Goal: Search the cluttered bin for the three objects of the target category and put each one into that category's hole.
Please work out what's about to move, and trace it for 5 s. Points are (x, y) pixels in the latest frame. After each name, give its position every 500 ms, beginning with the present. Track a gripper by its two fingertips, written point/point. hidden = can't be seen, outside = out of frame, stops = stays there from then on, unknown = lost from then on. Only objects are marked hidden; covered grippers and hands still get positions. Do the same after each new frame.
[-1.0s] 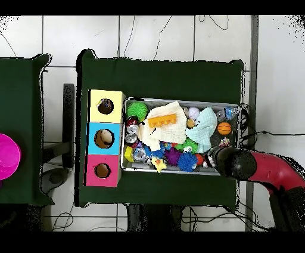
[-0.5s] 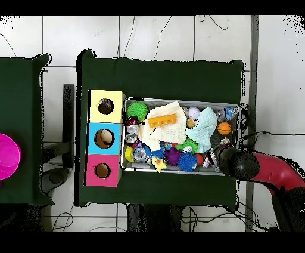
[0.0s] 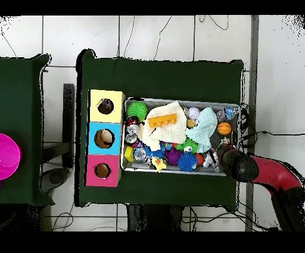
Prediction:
gripper: (213, 149)/(221, 145) (213, 146)/(221, 142) (215, 143)/(223, 140) (216, 143)/(224, 139) (225, 138)/(234, 134) (219, 140)/(227, 136) (210, 142)/(218, 138) (208, 144)/(216, 140) (215, 141)/(223, 138) stops

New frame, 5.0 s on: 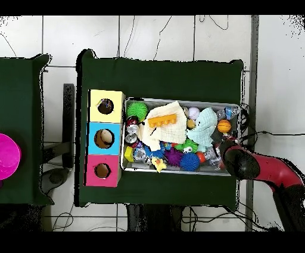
gripper: (216, 141)/(223, 137) (216, 137)/(224, 133) (211, 136)/(219, 133) (207, 135)/(215, 130) (210, 134)/(218, 130) (215, 133)/(223, 128) (221, 131)/(228, 126) (223, 126)/(230, 120) (223, 126)/(231, 120) (225, 131)/(233, 126) (225, 141)/(233, 137)

